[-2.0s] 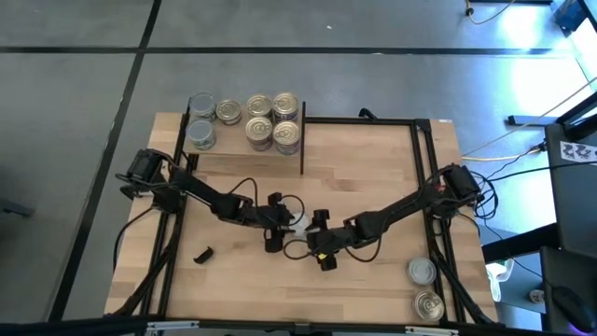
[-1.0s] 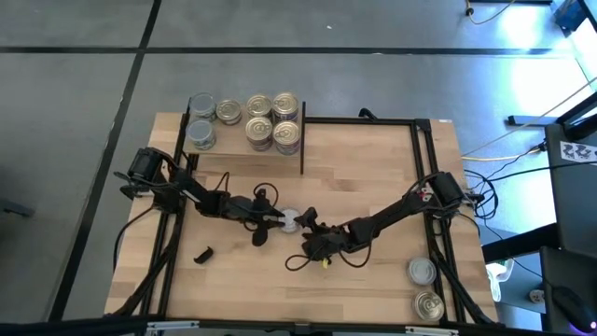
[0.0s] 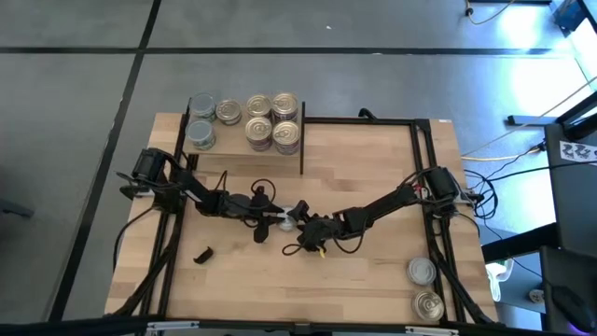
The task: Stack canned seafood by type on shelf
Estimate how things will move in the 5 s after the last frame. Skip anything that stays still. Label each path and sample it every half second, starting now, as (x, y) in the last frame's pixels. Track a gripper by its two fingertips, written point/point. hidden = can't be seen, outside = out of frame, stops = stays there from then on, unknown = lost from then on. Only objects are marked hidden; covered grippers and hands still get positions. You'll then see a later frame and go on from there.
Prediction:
small flat silver can: (286, 218) (286, 218) (286, 214) (279, 208) (277, 207) (276, 207) (278, 215) (277, 234) stops
robot's left gripper: (283, 213)/(284, 220) (283, 215)/(283, 223) (280, 211)/(280, 218) (272, 204)/(273, 211) (272, 203)/(273, 210) (274, 201)/(276, 207) (274, 213)/(275, 220) (271, 229)/(270, 237) (270, 221)/(270, 235) stops
robot's right gripper: (300, 224)/(289, 212) (298, 226)/(289, 212) (298, 226)/(289, 212) (295, 221)/(287, 207) (291, 215)/(283, 200) (288, 215)/(277, 201) (291, 223)/(285, 205) (300, 236)/(296, 217) (300, 236)/(297, 217) (299, 241)/(295, 222) (299, 241)/(295, 221)

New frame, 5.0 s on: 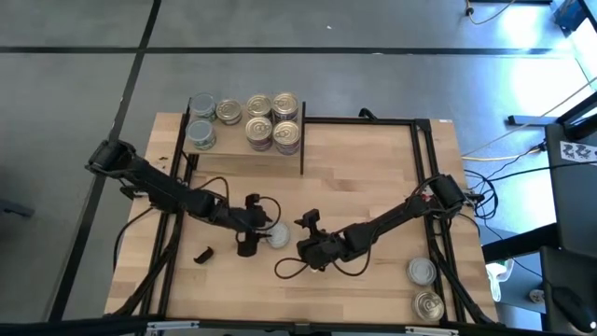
small flat silver can: (278, 235) (278, 236) (280, 235) (277, 230) (275, 226) (273, 226) (270, 224) (269, 224) (268, 226) (276, 238) (277, 242)
robot's left gripper: (272, 222)/(271, 235) (271, 233)/(270, 234) (273, 232)/(273, 232) (269, 227)/(269, 228) (266, 220)/(267, 221) (267, 217)/(267, 217) (268, 215)/(268, 215) (267, 222)/(267, 222) (260, 224)/(260, 224) (270, 237)/(270, 237) (270, 241)/(270, 241)
robot's right gripper: (299, 241)/(295, 221) (298, 244)/(294, 224) (295, 250)/(290, 229) (288, 249)/(283, 231) (287, 236)/(279, 221) (287, 228)/(278, 212) (283, 228)/(273, 215) (282, 230)/(274, 213) (282, 233)/(275, 216) (290, 248)/(281, 231) (292, 255)/(283, 239)

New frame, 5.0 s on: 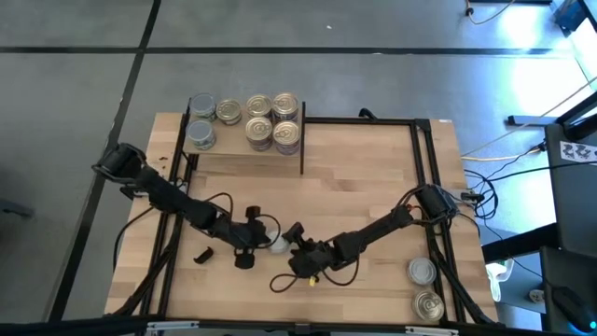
small flat silver can: (277, 242) (277, 241) (276, 240) (275, 233) (274, 227) (274, 226) (274, 224) (284, 222) (286, 228) (282, 231) (280, 230)
robot's left gripper: (270, 241)/(270, 241) (267, 235)/(267, 235) (269, 238)/(269, 238) (267, 230)/(267, 230) (264, 224)/(264, 224) (264, 224)/(264, 224) (265, 224)/(265, 224) (266, 221)/(266, 228) (272, 219)/(271, 234) (275, 224)/(273, 239) (276, 226)/(275, 236)
robot's right gripper: (292, 255)/(283, 239) (288, 254)/(279, 238) (286, 253)/(277, 236) (283, 250)/(274, 234) (282, 236)/(275, 220) (283, 232)/(273, 219) (281, 225)/(276, 219) (286, 228)/(284, 222) (289, 235)/(288, 227) (285, 234)/(285, 226) (279, 233)/(279, 224)

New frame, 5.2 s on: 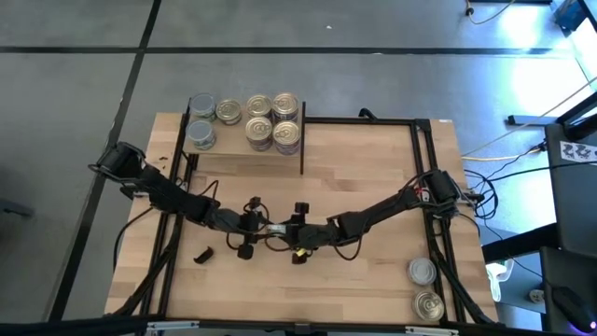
small flat silver can: (279, 230) (265, 216) (252, 201) (241, 179) (232, 156) (231, 144) (230, 139) (230, 138) (232, 153) (240, 221) (231, 241)
robot's left gripper: (276, 228)/(275, 236) (263, 216)/(263, 224) (244, 193)/(246, 201) (239, 176)/(241, 184) (227, 152)/(230, 159) (227, 143)/(230, 149) (221, 136)/(225, 143) (226, 135)/(232, 148) (235, 154)/(241, 168) (241, 182)/(244, 197) (227, 226)/(233, 238)
robot's right gripper: (278, 235)/(279, 224) (296, 242)/(295, 218) (300, 250)/(299, 229) stops

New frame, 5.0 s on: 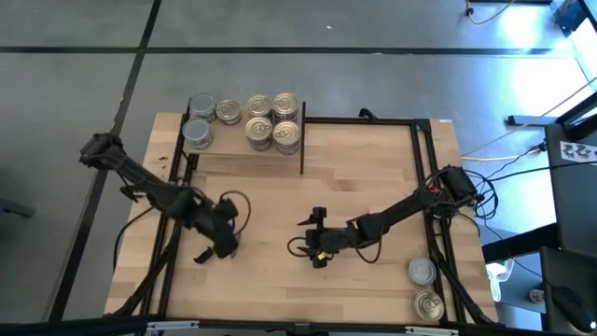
small flat silver can: (231, 241) (227, 245) (238, 248) (259, 249) (277, 246) (280, 241) (283, 221) (285, 223) (287, 229) (287, 231) (272, 226)
robot's left gripper: (227, 226)/(233, 238) (222, 247)/(231, 257) (226, 247)/(231, 256) (260, 244)/(261, 253) (275, 244)/(275, 253) (273, 235)/(273, 250) (265, 234)/(262, 250) (274, 234)/(266, 237) (286, 235)/(278, 233) (286, 235)/(282, 236) (274, 236)/(273, 240)
robot's right gripper: (297, 247)/(297, 225) (297, 247)/(297, 225) (297, 247)/(297, 225) (288, 260)/(286, 236) (279, 262)/(277, 239) (283, 251)/(282, 242) (285, 226)/(285, 218) (289, 230)/(288, 225) (291, 235)/(289, 230) (291, 236)/(288, 230) (305, 242)/(296, 229)

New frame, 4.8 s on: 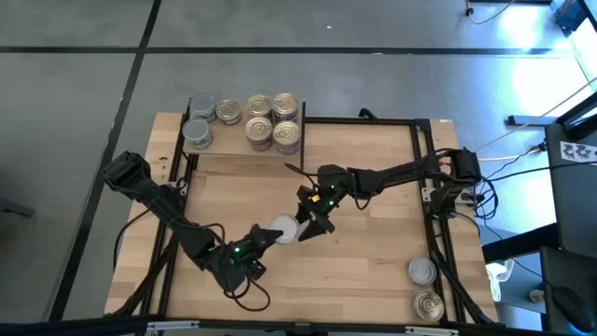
small flat silver can: (284, 229) (256, 222) (234, 182) (228, 155) (226, 140) stops
robot's left gripper: (282, 234)/(280, 237) (254, 226)/(257, 233) (234, 182)/(237, 191) (223, 148)/(227, 155) (226, 137)/(228, 144) (227, 131)/(231, 142) (228, 139)/(233, 154) (233, 144)/(238, 160) (243, 195)/(246, 212) (256, 224)/(258, 240) (267, 224)/(268, 241)
robot's right gripper: (299, 242)/(291, 230) (309, 244)/(301, 228) (307, 250)/(304, 227) (299, 247)/(300, 224) (296, 244)/(297, 221) (296, 244)/(297, 221) (296, 244)/(297, 221) (296, 242)/(297, 219) (295, 242)/(297, 219) (309, 245)/(308, 221) (352, 256)/(351, 234)

